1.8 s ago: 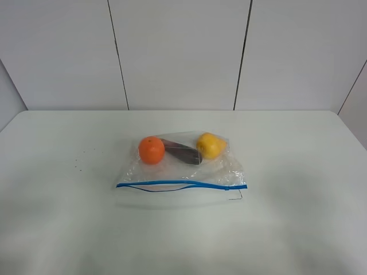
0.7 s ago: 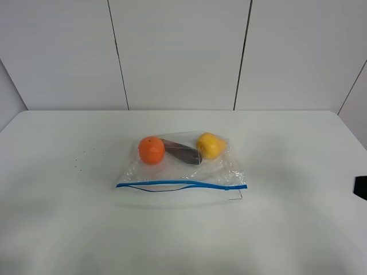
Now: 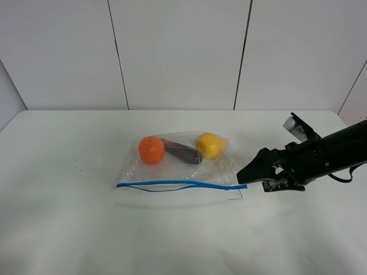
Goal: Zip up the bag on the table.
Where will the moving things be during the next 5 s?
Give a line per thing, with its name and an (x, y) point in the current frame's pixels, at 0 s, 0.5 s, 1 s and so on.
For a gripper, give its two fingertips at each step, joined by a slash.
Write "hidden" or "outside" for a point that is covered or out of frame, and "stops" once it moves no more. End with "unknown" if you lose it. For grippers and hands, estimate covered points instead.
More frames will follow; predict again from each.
right gripper: (237, 179)/(263, 187) (242, 170)/(258, 184) (241, 167)/(252, 184) (231, 167)/(242, 183) (222, 166)/(233, 181) (218, 168)/(228, 181) (222, 174)/(224, 177) (222, 174)/(224, 177) (222, 174)/(224, 177) (226, 169)/(227, 172) (226, 168)/(228, 171)

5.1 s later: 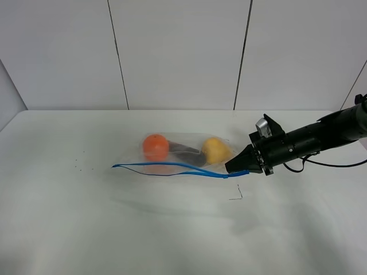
left gripper: outside outside outside (185, 142)/(181, 178) (198, 153)/(195, 185) (216, 160)/(213, 190) (217, 157)/(215, 186) (219, 158)/(218, 181) (221, 165)/(221, 175) (222, 168)/(222, 172) (223, 169)/(223, 172)

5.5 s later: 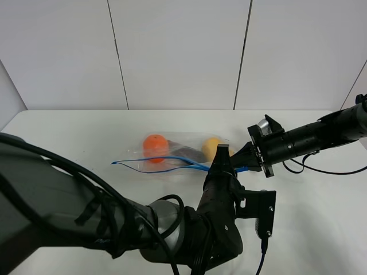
left gripper: (224, 170)/(224, 172) (224, 170)/(224, 172) (222, 169)/(222, 171) (218, 169)/(218, 171) (204, 170)/(204, 173) (182, 173)/(182, 176) (150, 171)/(150, 173) (127, 166)/(127, 168) (121, 165)/(121, 167) (118, 163)/(118, 166) (116, 160)/(118, 169)

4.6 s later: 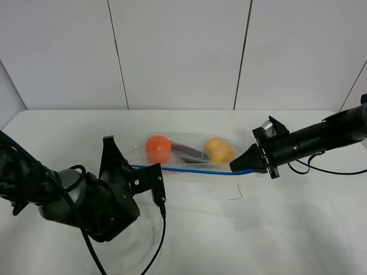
left gripper: (118, 163)/(118, 166) (116, 159)/(117, 169) (114, 155)/(117, 172) (113, 147)/(117, 173) (107, 136)/(114, 165) (83, 84)/(102, 115) outside outside outside outside outside

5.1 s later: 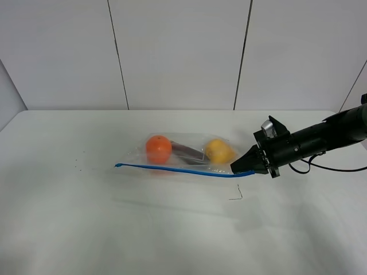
clear zip bag with blue zipper, holding fruit: (185, 155) (185, 155) (185, 155) (185, 155) (185, 156) (185, 158) (186, 165) stops
right gripper: (231, 168)/(233, 171) (231, 168)/(233, 171) (231, 168)/(233, 171) (231, 168)/(233, 171) (231, 167)/(233, 172) (229, 164)/(235, 174) (229, 161)/(244, 178) (254, 169)/(281, 175) (287, 154)/(307, 153) (308, 134)/(326, 135) (311, 125)/(335, 131)

